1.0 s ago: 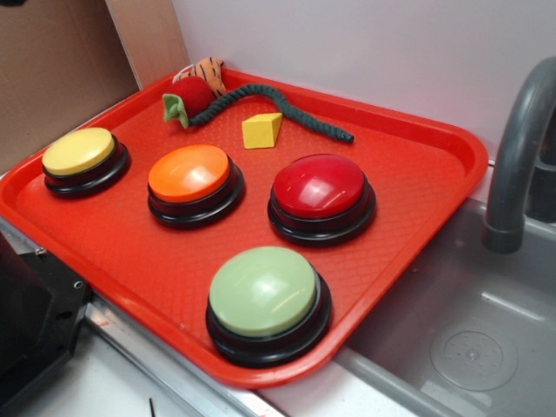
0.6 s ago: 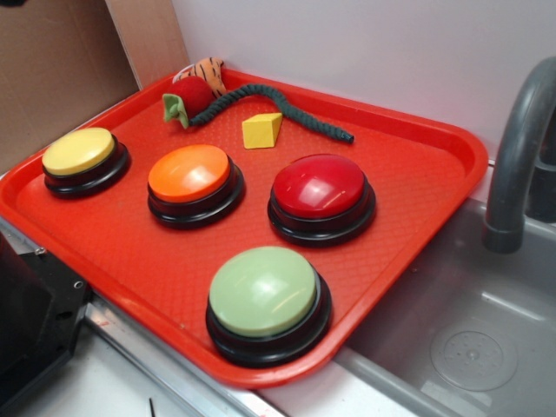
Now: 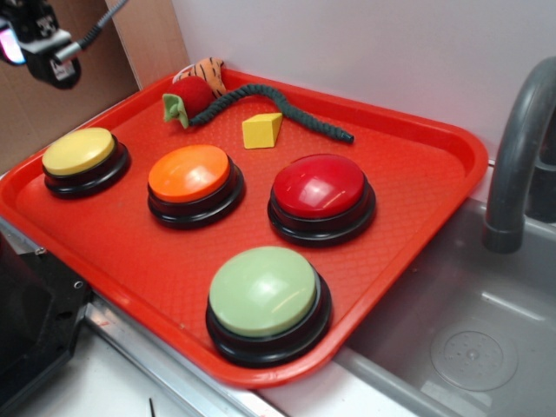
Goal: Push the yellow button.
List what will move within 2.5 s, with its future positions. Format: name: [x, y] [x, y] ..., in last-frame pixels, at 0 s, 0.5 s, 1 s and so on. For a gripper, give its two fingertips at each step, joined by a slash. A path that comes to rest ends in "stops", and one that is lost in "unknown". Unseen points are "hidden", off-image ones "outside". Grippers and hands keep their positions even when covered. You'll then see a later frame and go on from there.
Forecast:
robot's right gripper: [25, 65]/[66, 82] [29, 114]/[70, 131] [51, 142]/[86, 161] [50, 139]/[86, 159] [41, 115]/[80, 135] [42, 107]/[83, 122]

